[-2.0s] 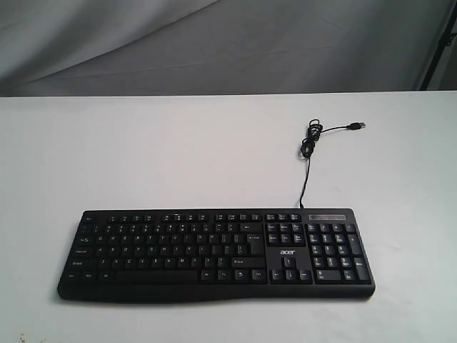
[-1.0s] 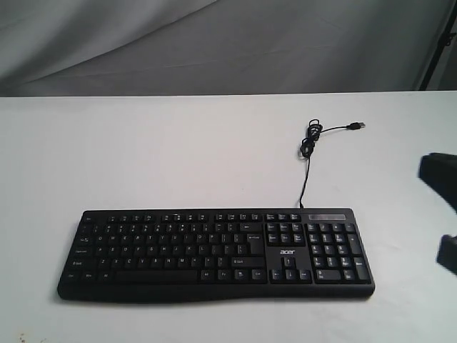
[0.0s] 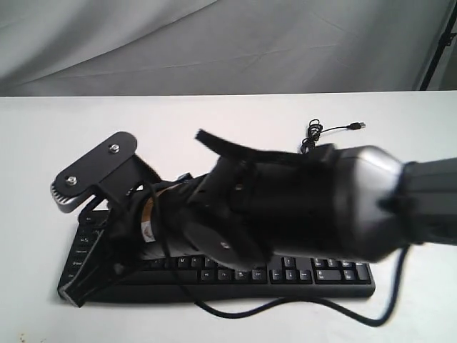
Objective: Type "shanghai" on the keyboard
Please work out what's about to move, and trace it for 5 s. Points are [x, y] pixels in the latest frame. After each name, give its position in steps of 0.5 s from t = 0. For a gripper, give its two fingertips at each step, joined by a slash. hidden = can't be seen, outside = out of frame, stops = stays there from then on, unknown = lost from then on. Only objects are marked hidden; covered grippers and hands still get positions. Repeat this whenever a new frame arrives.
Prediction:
robot's right gripper: [103, 237]/[103, 237] [83, 245]/[83, 245] [103, 242]/[103, 242] [102, 246]/[102, 246] [106, 248]/[106, 248] [107, 248]/[107, 248] [129, 235]/[129, 235] [148, 239]/[148, 239] [163, 248]/[163, 248] [161, 247]/[161, 247] [119, 233]/[119, 233]

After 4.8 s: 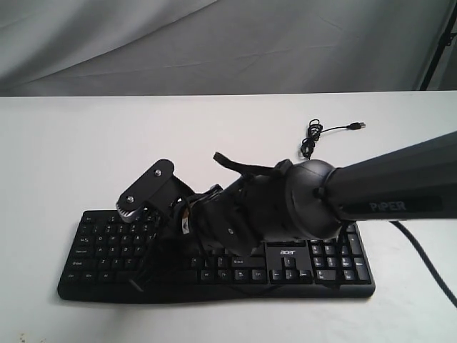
robot's right gripper: [158, 241]/[158, 241] [95, 240]/[95, 240] [92, 249]/[92, 249] [89, 235]/[89, 235] [158, 251]/[158, 251] [163, 254]/[163, 254] [164, 258]/[164, 258] [145, 240]/[145, 240] [148, 248]/[148, 248] [146, 245]/[146, 245] [155, 244]/[155, 244]

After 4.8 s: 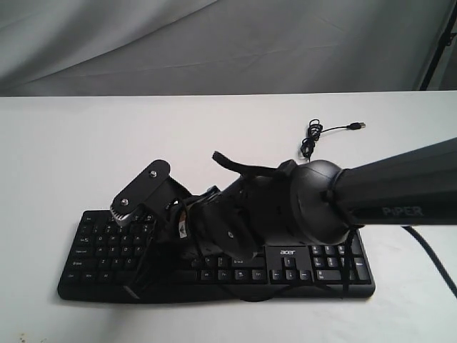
robot's right gripper: [154, 245]/[154, 245] [160, 237]/[160, 237] [163, 244]/[163, 244] [162, 247]/[162, 247] [110, 227]/[110, 227] [90, 243]/[90, 243] [92, 248]/[92, 248] [94, 250]/[94, 250] [89, 240]/[89, 240] [176, 220]/[176, 220] [183, 231]/[183, 231]

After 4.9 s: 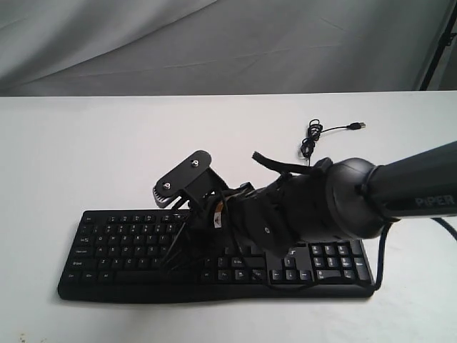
robot's right gripper: [183, 230]/[183, 230] [186, 233]/[186, 233] [181, 183]/[181, 183] [288, 258]/[288, 258] [384, 197]/[384, 197] outside outside outside stops

